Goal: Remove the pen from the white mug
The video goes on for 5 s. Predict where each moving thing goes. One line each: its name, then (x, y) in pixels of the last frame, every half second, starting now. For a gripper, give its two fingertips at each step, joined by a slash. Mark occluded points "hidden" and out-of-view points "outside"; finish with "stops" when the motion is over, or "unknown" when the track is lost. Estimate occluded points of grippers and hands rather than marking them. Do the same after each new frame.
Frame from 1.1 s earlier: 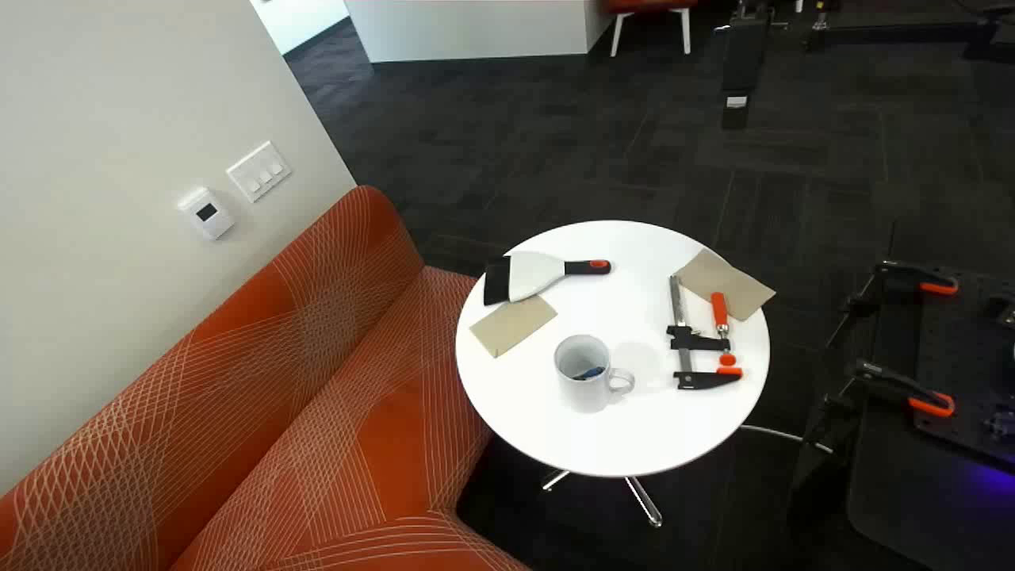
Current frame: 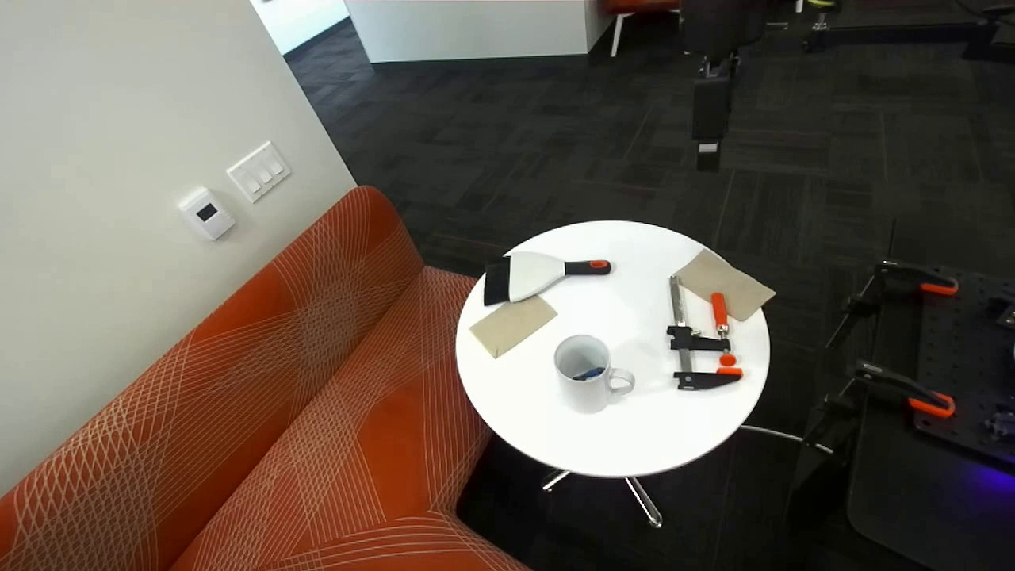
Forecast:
gripper: (714, 133)/(706, 166) (651, 204)/(631, 242) (620, 264)/(591, 304) (599, 293)/(569, 332) (592, 296)/(563, 336) (593, 301)/(565, 341) (597, 317)/(573, 352) (595, 332)/(580, 354) (588, 346)/(573, 366) (584, 355)/(571, 372) (592, 362)/(580, 378)

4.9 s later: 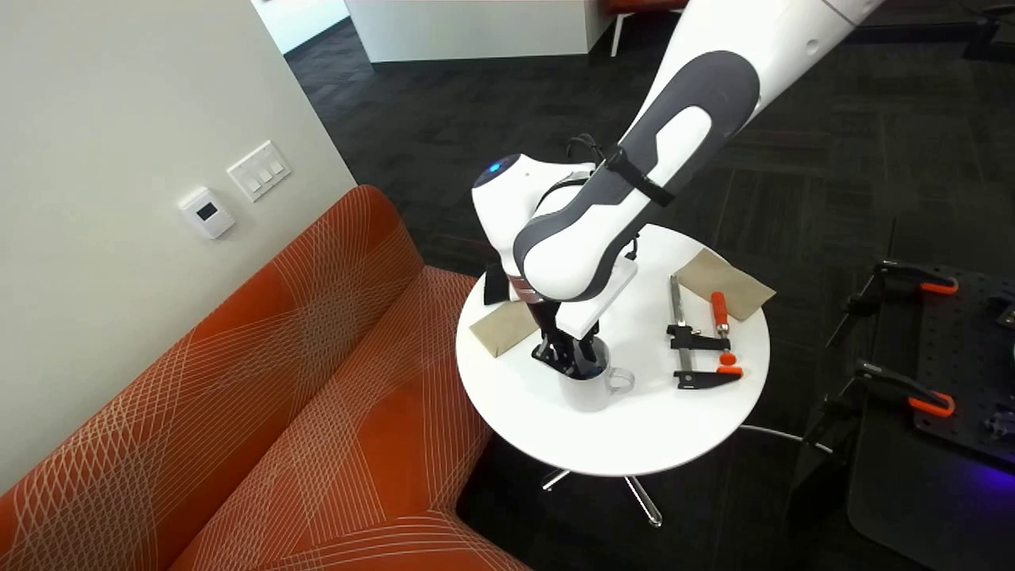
blue pen: (588, 374) hidden hidden hidden (590, 358) (604, 320) hidden hidden hidden hidden (598, 314)
gripper: (590, 360)/(577, 377) (597, 365)/(587, 378) (595, 368)/(592, 373) (589, 363)/(585, 368) (600, 348)/(595, 354) (629, 318)/(624, 324) (613, 274)/(606, 279) (612, 247)/(607, 250) (605, 265)/(600, 268) (600, 289)/(595, 292) (603, 291)/(584, 302)

